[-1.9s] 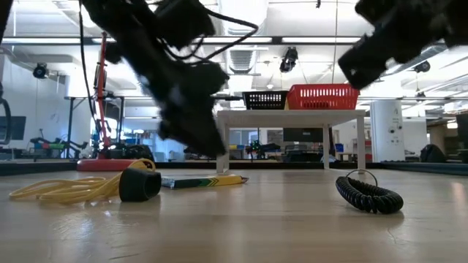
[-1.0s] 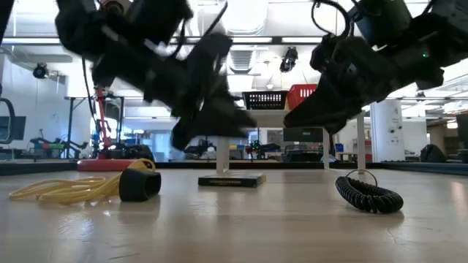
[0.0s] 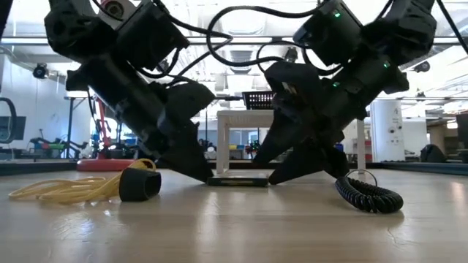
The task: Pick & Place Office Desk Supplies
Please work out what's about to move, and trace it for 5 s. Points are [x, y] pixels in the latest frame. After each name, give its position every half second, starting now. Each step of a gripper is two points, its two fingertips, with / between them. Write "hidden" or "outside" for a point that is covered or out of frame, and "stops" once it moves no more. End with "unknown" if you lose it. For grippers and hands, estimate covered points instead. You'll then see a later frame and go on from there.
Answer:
yellow Crayola crayon box: [238, 180] [260, 180] [262, 179] [263, 178] [263, 178] [271, 175] [285, 171] [286, 178] [301, 183] [302, 183] [306, 178]
robot's left gripper: [211, 184]/[212, 184] [224, 188]/[224, 188] [229, 185]/[229, 184] [231, 184]/[231, 184] [239, 163]/[239, 163] [214, 139]/[214, 139] [225, 138]/[230, 132] [255, 177]/[272, 157] [277, 158]/[287, 142] [242, 177]/[248, 171] [255, 185]/[263, 182]
robot's right gripper: [260, 171]/[274, 186] [281, 169]/[295, 180] [268, 175]/[284, 187] [263, 171]/[276, 181] [281, 176]/[285, 178] [292, 166]/[293, 166] [309, 145]/[309, 145] [306, 143]/[306, 143] [310, 150]/[310, 150] [387, 183]/[382, 184] [347, 189]/[345, 188]

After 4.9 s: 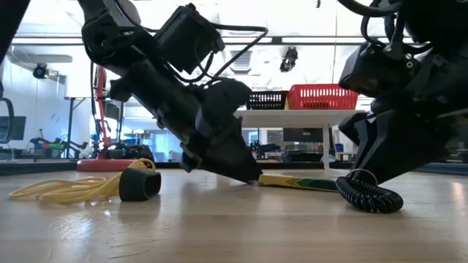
yellow Crayola crayon box: [303, 183] [319, 161] [317, 142] [310, 154] [284, 178] [284, 178] [288, 178] [292, 177] stops
robot's left gripper: [252, 188]/[259, 185] [280, 147]/[287, 142] [311, 112]/[317, 102] [310, 111]/[317, 102] [297, 129]/[303, 127] [286, 143]/[295, 141] [281, 151]/[288, 150] [280, 142]/[283, 151] [277, 139]/[287, 148] [276, 140]/[286, 147] [268, 146]/[280, 148]
robot's right gripper: [347, 189]/[345, 189] [345, 188]/[343, 187] [324, 174]/[323, 173] [323, 172]/[323, 171] [324, 172]/[323, 171] [338, 153]/[330, 150] [323, 185]/[312, 175] [310, 173]/[309, 173] [299, 137]/[299, 137] [299, 121]/[299, 121] [327, 163]/[317, 159]

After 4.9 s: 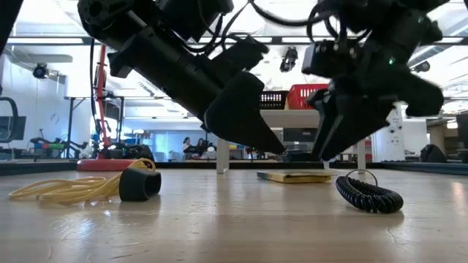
yellow Crayola crayon box: [294, 177] [293, 174] [291, 172] [295, 164] [306, 148] [317, 132] [316, 134] [311, 140] [287, 103] [264, 64] [263, 69]
robot's left gripper: [272, 145]/[283, 150] [264, 155]/[269, 154] [267, 176]/[267, 176] [265, 179]/[265, 179] [264, 129]/[265, 129] [291, 111]/[296, 108] [304, 127]/[314, 124] [305, 128]/[310, 127] [289, 109]/[291, 107] [258, 37]/[260, 36] [262, 69]/[263, 67]
robot's right gripper: [325, 158]/[317, 155] [319, 167]/[307, 158] [328, 184]/[313, 171] [314, 171]/[311, 167] [335, 122]/[334, 122] [341, 102]/[341, 102] [333, 126]/[332, 126] [318, 89]/[315, 92] [338, 80]/[334, 85] [346, 105]/[347, 108] [339, 100]/[340, 103]

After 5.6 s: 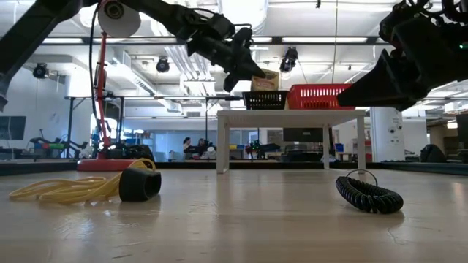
yellow Crayola crayon box: [265, 85] [267, 91] [268, 98] stops
black coiled keychain: [369, 194] [369, 194] [369, 194] [373, 193] [382, 192] [391, 191] [378, 167] [331, 110] [300, 81] [295, 81] hidden
robot's left gripper: [263, 79]/[265, 76] [266, 90]/[269, 84] [247, 84]/[251, 81] [268, 60]/[271, 57] [262, 99]/[268, 91] [232, 132]/[239, 127] [229, 132]/[236, 130] [225, 134]/[232, 133] [222, 135]/[229, 134] stops
robot's right gripper: [337, 100]/[339, 103] [337, 100]/[339, 103] [339, 103]/[340, 106] [343, 107]/[343, 112] [360, 138]/[337, 146] [371, 196]/[338, 194] [341, 132]/[339, 133] [306, 54]/[307, 54] [301, 81]/[302, 81] [294, 83]/[294, 83] [303, 98]/[303, 98]

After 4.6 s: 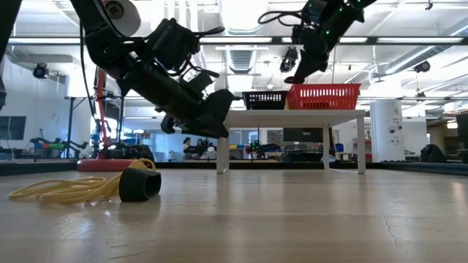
yellow rubber band: [69, 188] [69, 188] [69, 188] [69, 188] [69, 188] [68, 187] [78, 168] [157, 111] [270, 82] [278, 128] [283, 148]
yellow rubber band: [80, 188] [80, 188] [80, 188] [80, 188] [80, 188] [80, 189] [87, 177] [161, 126] [278, 99] [282, 144] [286, 159]
yellow rubber band: [111, 180] [111, 180] [111, 180] [111, 180] [111, 180] [111, 180] [115, 178] [146, 177] [196, 188] stops
yellow rubber band: [89, 192] [89, 192] [89, 192] [89, 192] [89, 192] [89, 192] [94, 190] [106, 187] stops
robot's left gripper: [220, 137]/[228, 136] [220, 137]/[227, 136] [220, 137]/[228, 136] [235, 72]/[241, 69] [149, 43]/[149, 35] [67, 162]/[59, 160] [62, 183]/[61, 183] [188, 71]/[189, 71] [256, 56]/[256, 55] [281, 112]/[281, 111] [250, 133]/[256, 132]
robot's right gripper: [294, 81]/[295, 82] [304, 98]/[304, 98] [301, 88]/[305, 89] [288, 50]/[287, 55] [301, 62]/[292, 72] [257, 102]/[253, 108] [246, 115]/[242, 117] [295, 126]/[293, 126] [319, 134]/[317, 136] [332, 79]/[326, 88] [320, 117]/[316, 122]

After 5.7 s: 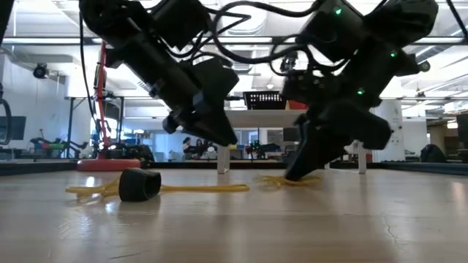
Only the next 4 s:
yellow rubber band: [291, 179] [296, 104] [312, 39] hidden hidden hidden hidden hidden hidden
yellow rubber band: [291, 182] [292, 172] [300, 174] [306, 180] [306, 180] [306, 180] [306, 180] [306, 180] [344, 182]
robot's left gripper: [229, 144]/[236, 142] [229, 142]/[236, 140] [229, 142]/[237, 139] [229, 141]/[236, 139] [222, 149]/[229, 148] [223, 149]/[229, 147] [231, 138]/[238, 136] stops
robot's right gripper: [290, 180]/[290, 180] [291, 80]/[291, 80] outside [316, 22]/[316, 22] [321, 50]/[321, 50] [321, 47]/[322, 48] [321, 72]/[315, 77] [297, 164]/[292, 164] [340, 185]/[339, 184]

